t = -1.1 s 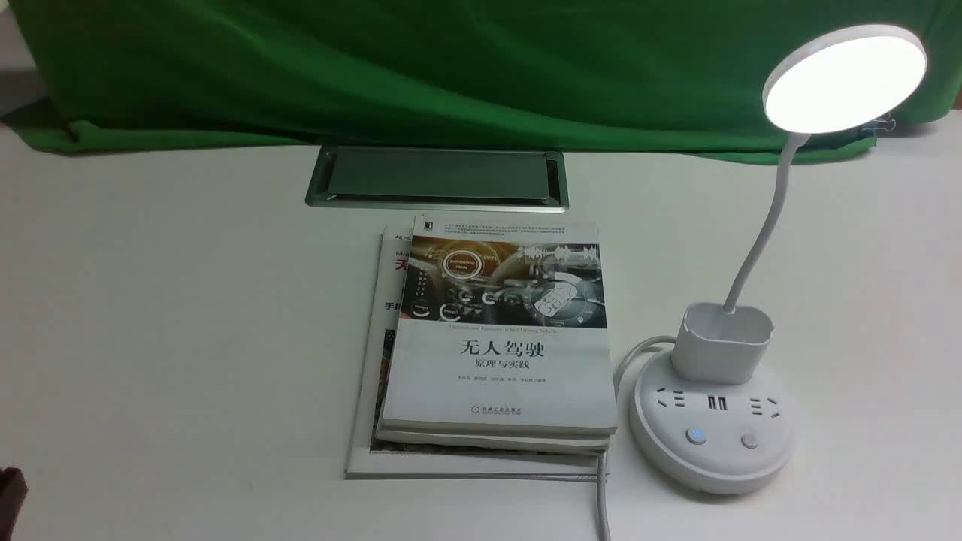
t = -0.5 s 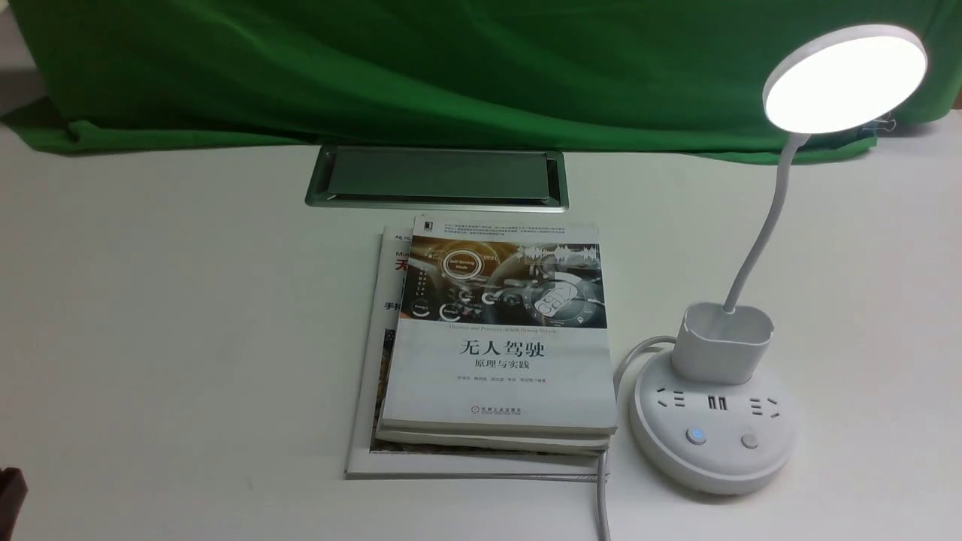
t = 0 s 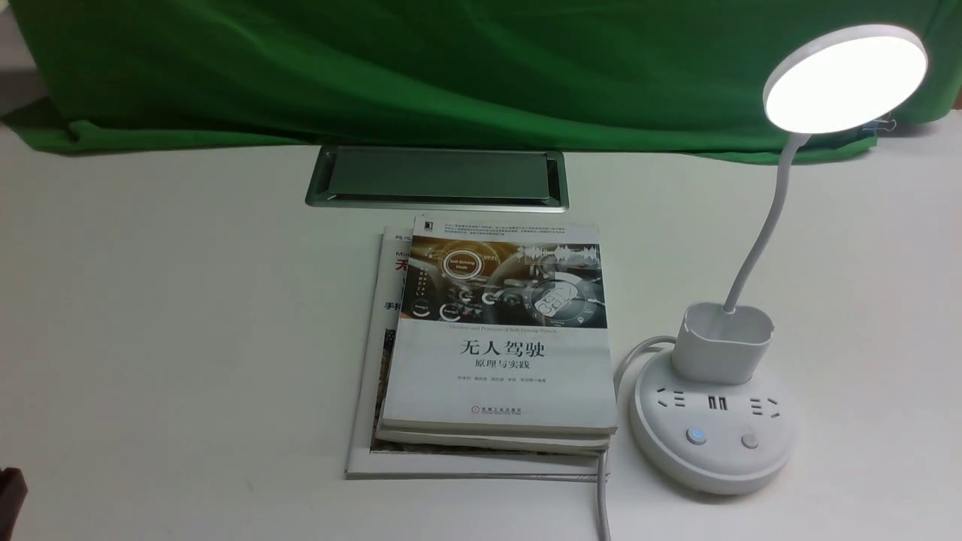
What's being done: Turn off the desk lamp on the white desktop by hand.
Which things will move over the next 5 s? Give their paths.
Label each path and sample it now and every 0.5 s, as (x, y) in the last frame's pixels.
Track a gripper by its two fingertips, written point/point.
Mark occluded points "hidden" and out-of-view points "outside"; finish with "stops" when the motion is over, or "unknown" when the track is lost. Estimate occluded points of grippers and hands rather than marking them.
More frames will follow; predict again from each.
robot's right gripper: outside outside (960, 403)/outside (765, 426)/(769, 425) (752, 423)/(756, 422) (741, 428)/(745, 427) (752, 398)/(756, 397) (750, 434)/(753, 433) (768, 399)/(772, 398) (869, 439)/(874, 437) (949, 393)/(955, 390)

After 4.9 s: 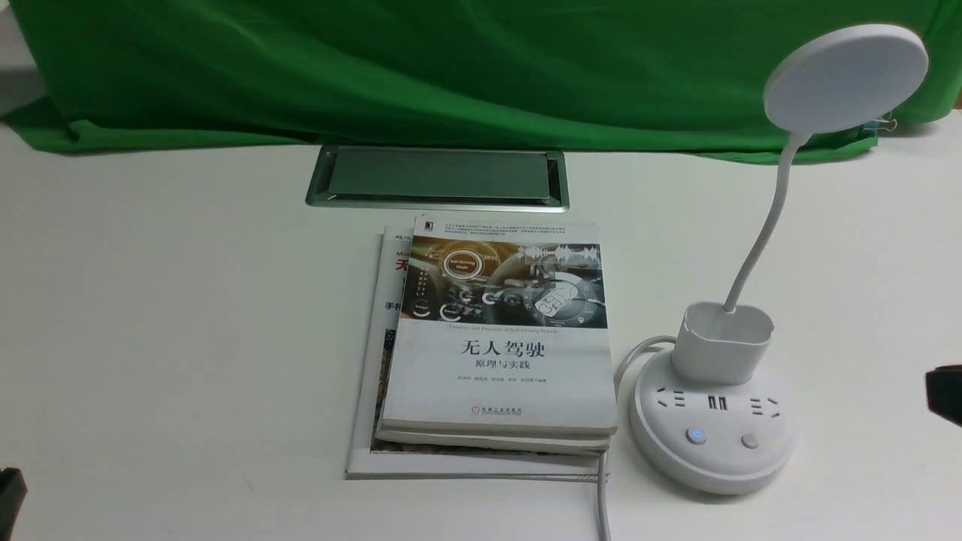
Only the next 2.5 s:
robot's right gripper: (936, 392)/(942, 390) outside outside stops

